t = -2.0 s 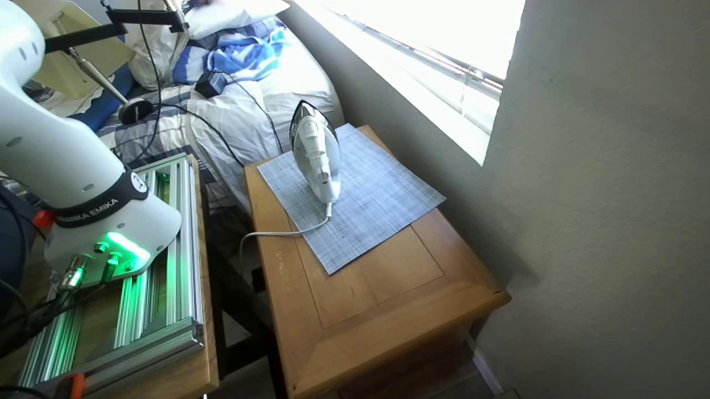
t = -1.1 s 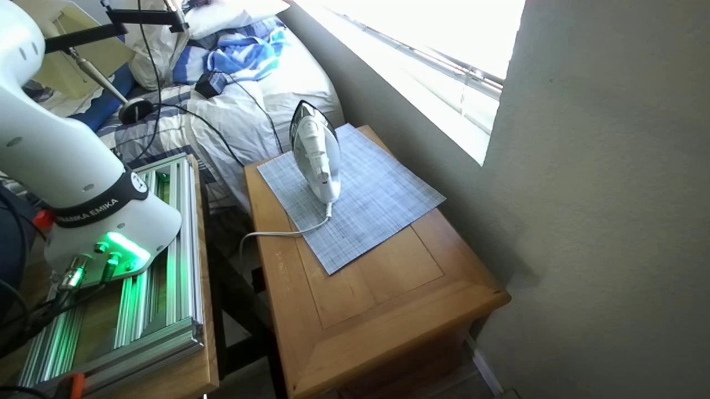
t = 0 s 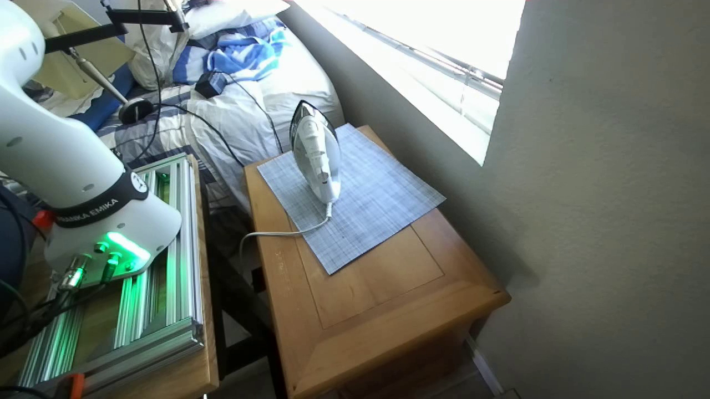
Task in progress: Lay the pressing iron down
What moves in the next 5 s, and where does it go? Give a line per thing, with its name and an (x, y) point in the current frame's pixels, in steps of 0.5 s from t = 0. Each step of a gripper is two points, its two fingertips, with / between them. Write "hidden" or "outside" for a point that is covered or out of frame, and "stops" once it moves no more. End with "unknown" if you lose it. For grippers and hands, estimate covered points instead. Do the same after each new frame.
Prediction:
gripper: outside outside outside outside outside outside outside (263, 61)/(290, 25) (285, 119)/(320, 87) (288, 125)/(324, 94) (279, 153)/(316, 127)

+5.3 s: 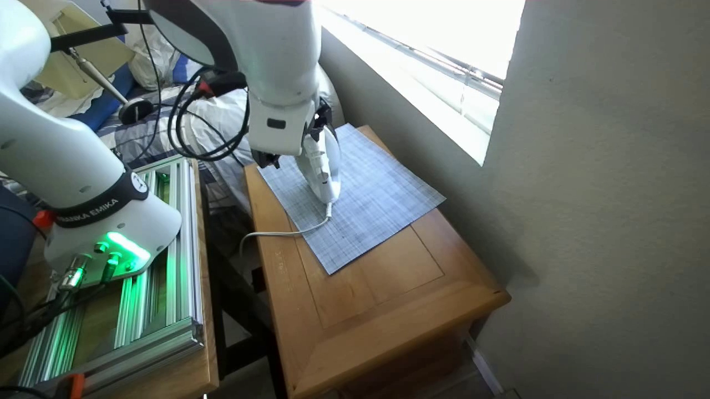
gripper: (276, 165)/(313, 141) (281, 175)/(318, 155) (289, 176)/(326, 160) (293, 176)/(330, 163) (299, 174)/(335, 162) (304, 169)/(339, 158) (310, 167)/(337, 158) (318, 167)/(326, 165) (322, 168)/(324, 168) (323, 167)/(326, 166) (326, 157)/(329, 156)

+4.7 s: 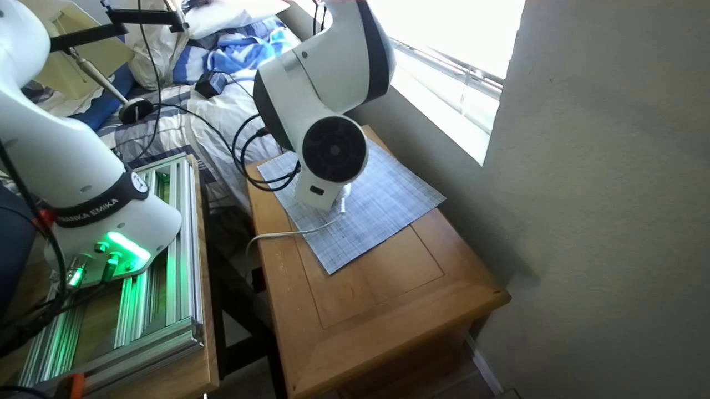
white pressing iron: (327, 154) (329, 150) (328, 158) (326, 167) (324, 176) (328, 180) (331, 184) (336, 188) (340, 192) (345, 195) (348, 199)
gripper: (325, 163)/(328, 162) (326, 153)/(329, 151) (330, 158)/(333, 157) (332, 163)/(335, 162) (328, 175)/(331, 174) (332, 177)/(335, 176) (339, 169)/(342, 168) (332, 171)/(335, 169) (337, 175)/(340, 174) (342, 177)/(344, 176) (343, 184)/(346, 183)

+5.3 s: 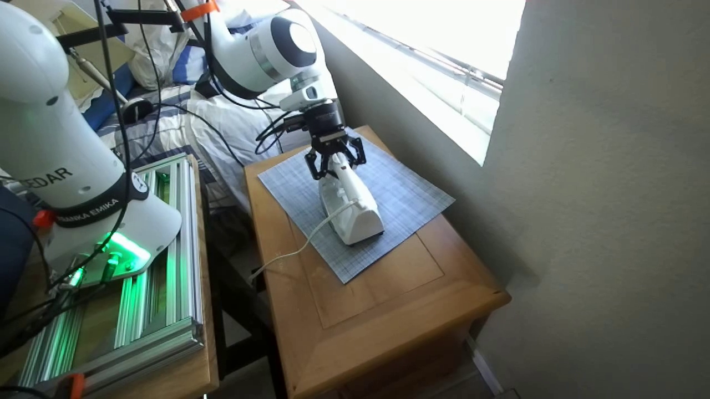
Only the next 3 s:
gripper: (345, 185)/(348, 184) (345, 185)/(349, 183) (339, 187)/(359, 179) (335, 170)/(369, 155) (322, 144)/(358, 129) (319, 133)/(348, 114) (312, 130)/(330, 110)

